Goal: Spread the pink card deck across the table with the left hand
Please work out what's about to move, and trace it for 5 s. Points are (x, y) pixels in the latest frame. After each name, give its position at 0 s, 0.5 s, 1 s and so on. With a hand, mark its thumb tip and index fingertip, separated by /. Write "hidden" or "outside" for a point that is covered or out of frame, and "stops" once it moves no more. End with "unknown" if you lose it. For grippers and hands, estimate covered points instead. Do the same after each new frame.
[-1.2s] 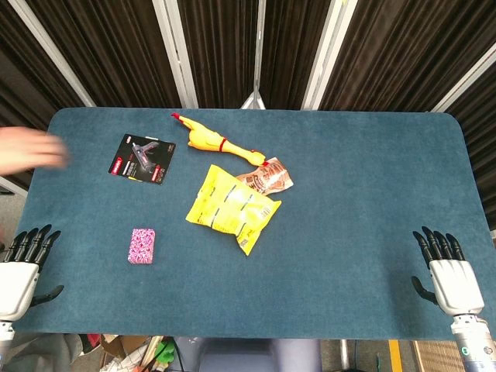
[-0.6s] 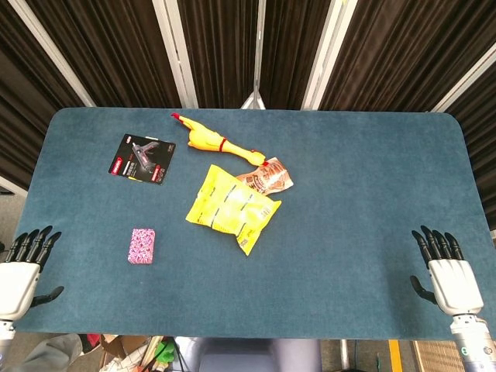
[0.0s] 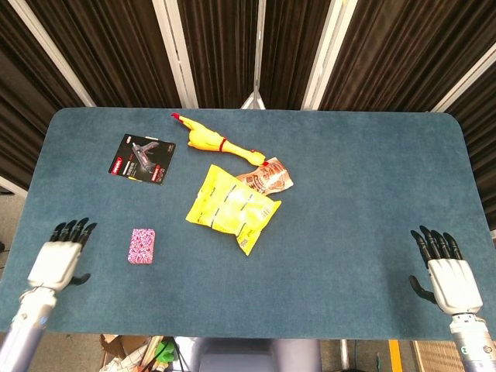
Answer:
pink card deck: (142, 246) (142, 246) (142, 246) (143, 246) (139, 244) (122, 242) (107, 248) (107, 249) (108, 250) (118, 247) (152, 247)
pink card deck: (142, 247) (142, 247) (142, 247) (142, 247) (138, 245) (122, 243) (108, 248) stops
left robot hand: (90, 274)/(96, 223) (123, 265)/(130, 218) (137, 266)/(147, 220) (140, 268)/(150, 227) (135, 265)/(146, 224) (119, 263)/(129, 222) (105, 270)/(114, 229) (99, 272)/(105, 228) (98, 273)/(105, 231) (109, 269)/(117, 228) (142, 267)/(153, 227)

